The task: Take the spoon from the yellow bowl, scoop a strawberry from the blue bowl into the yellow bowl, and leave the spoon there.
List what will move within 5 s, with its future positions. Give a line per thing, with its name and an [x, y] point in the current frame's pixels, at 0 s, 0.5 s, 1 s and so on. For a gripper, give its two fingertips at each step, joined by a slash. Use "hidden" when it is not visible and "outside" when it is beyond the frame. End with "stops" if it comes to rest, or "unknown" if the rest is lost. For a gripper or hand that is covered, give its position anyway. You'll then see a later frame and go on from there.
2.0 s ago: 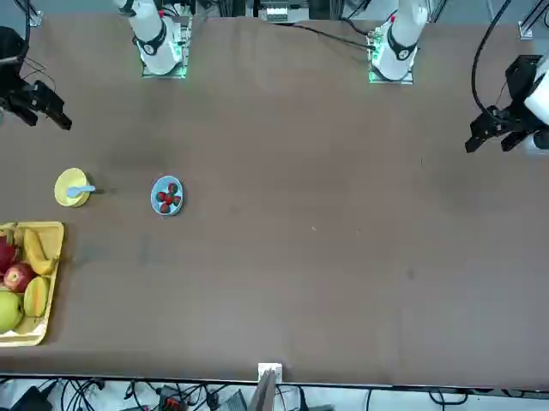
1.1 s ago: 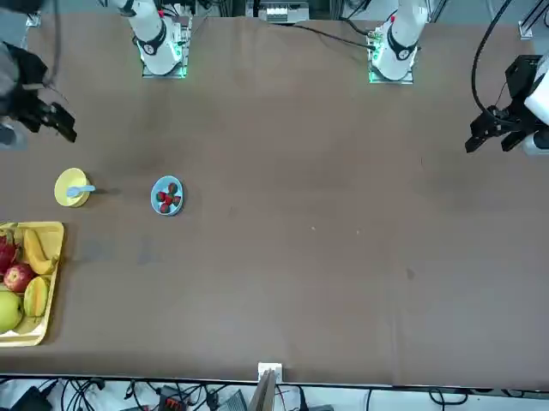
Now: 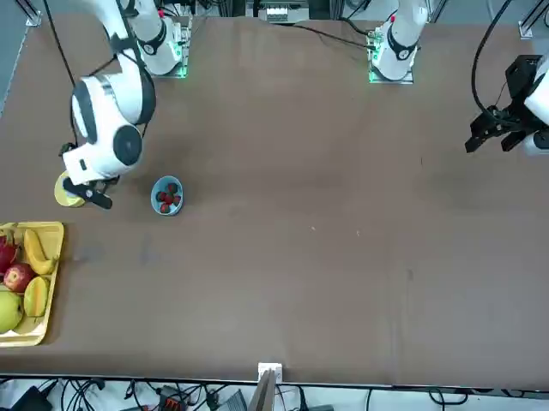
left gripper: [91, 174]/[74, 170] [89, 187]/[75, 175] [89, 192]/[78, 177] [92, 193]/[81, 180] [91, 193]/[81, 181] [88, 193]/[78, 181] [86, 193]/[76, 181] stops

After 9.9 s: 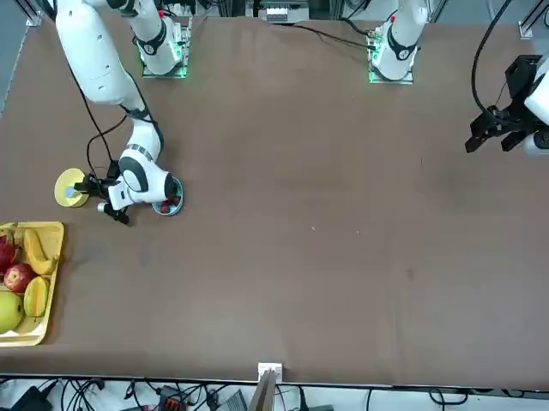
light blue spoon: [77, 190] [77, 190] [79, 193] [78, 192] [87, 188] hidden [168, 182] [170, 183] [172, 185] stops
left gripper: [76, 189]/[75, 186] [76, 189]/[75, 186] [77, 193]/[75, 190] [74, 192]/[72, 189] [87, 187]/[85, 184] [114, 183]/[112, 179] [151, 185]/[152, 181] [166, 188]/[169, 185] [169, 194]/[171, 190] [169, 197]/[171, 193] [171, 198]/[174, 195]

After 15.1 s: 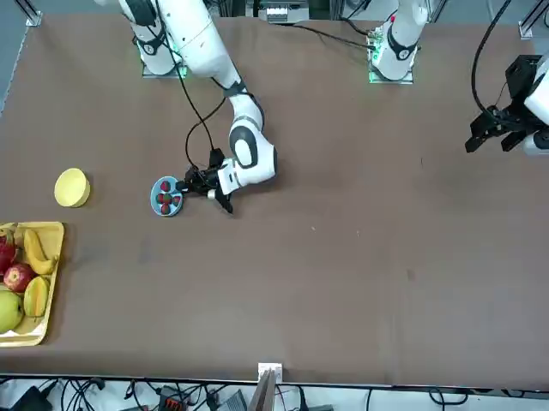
light blue spoon: [178, 186] [176, 185] [175, 184] [174, 184] [174, 183] [172, 183] [165, 184] [159, 184] [143, 182] [124, 180] [115, 180]
red strawberry: [166, 186] [165, 185] [164, 185] [163, 185] [162, 185] [159, 185] [152, 184] [144, 183] [130, 180] [112, 176] [102, 175]
left gripper: [178, 187]/[176, 184] [178, 187]/[177, 183] [178, 186]/[177, 183] [178, 186]/[177, 182] [177, 185]/[176, 182] [175, 185]/[174, 182] [168, 185]/[167, 182] [161, 186]/[160, 182] [144, 185]/[143, 181] [123, 182]/[123, 179] [113, 182]/[113, 179]

